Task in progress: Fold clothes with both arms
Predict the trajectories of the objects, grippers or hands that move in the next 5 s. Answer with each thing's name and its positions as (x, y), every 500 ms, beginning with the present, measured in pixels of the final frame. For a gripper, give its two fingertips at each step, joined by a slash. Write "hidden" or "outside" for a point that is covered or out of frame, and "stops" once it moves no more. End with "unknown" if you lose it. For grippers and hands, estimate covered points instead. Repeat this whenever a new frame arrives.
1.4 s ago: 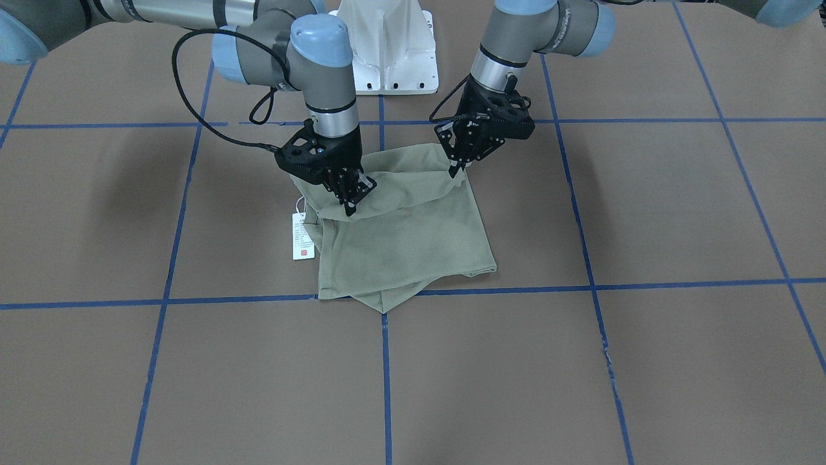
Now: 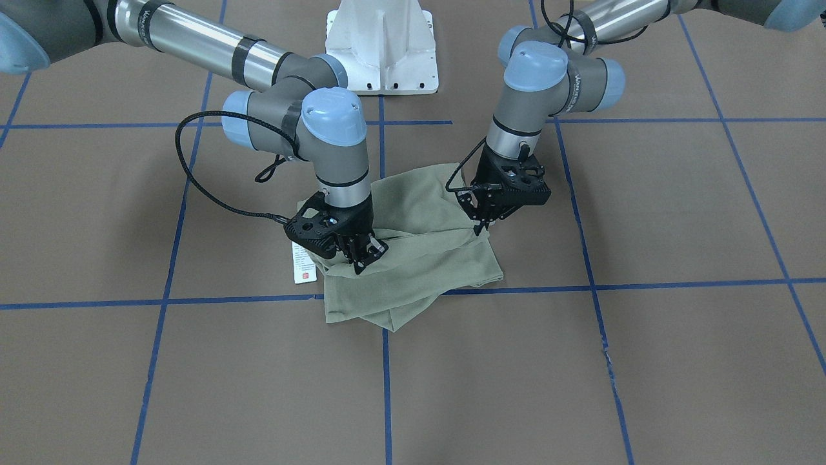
robot's left gripper: (479, 234)/(478, 234) (486, 234)/(469, 234) (522, 237)/(477, 229) (527, 238)/(481, 230) (526, 236)/(480, 228) stops
robot's right gripper: (360, 271)/(357, 270) (361, 282)/(342, 274) (389, 249)/(343, 239) (391, 218)/(346, 217) (380, 247)/(335, 243) (361, 297)/(314, 290) (324, 350)/(271, 337) (380, 317)/(332, 300) (393, 303)/(357, 285) (386, 305)/(368, 297) (371, 311)/(370, 311)

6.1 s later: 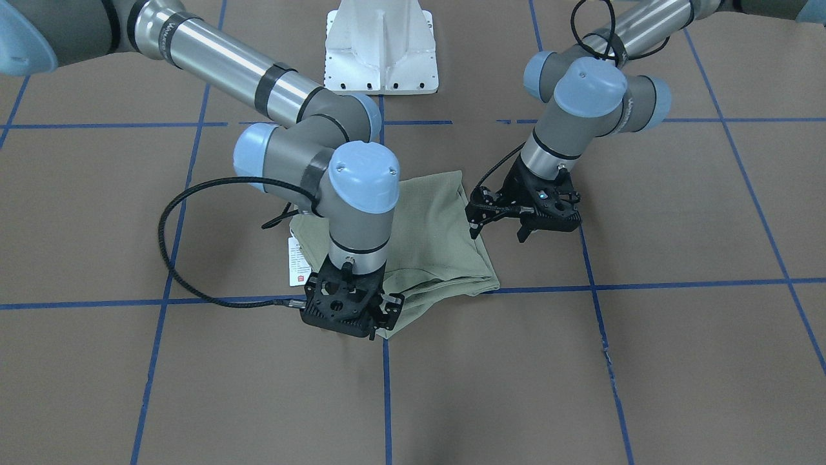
green garment with white tag: (395, 251) (395, 251) (395, 251) (395, 251) (395, 251) (395, 251) (409, 260) (422, 270) stops
robot's left gripper: (517, 240)/(473, 237) (494, 264)/(464, 267) (485, 266)/(462, 268) (481, 264)/(459, 266) (473, 265)/(466, 266) (482, 268)/(481, 268) (504, 283)/(503, 283) (510, 313)/(510, 313) (520, 325)/(515, 325) (638, 317)/(591, 304) outside/(774, 261)
robot's right gripper: (369, 336)/(335, 328) (359, 343)/(302, 332) (357, 343)/(300, 332) (357, 343)/(300, 332) (358, 343)/(300, 332) (355, 342)/(298, 332) (351, 342)/(294, 331) (349, 342)/(292, 331) (332, 343)/(275, 336) (224, 343)/(158, 352) outside

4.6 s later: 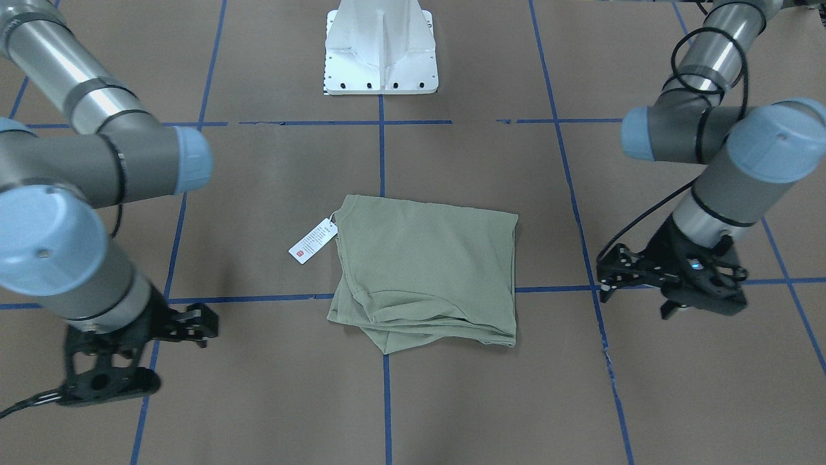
robot's left gripper: (657, 315)/(606, 300) outside/(795, 255) outside outside outside stops
robot's right gripper: (204, 342)/(136, 352) outside outside outside stops

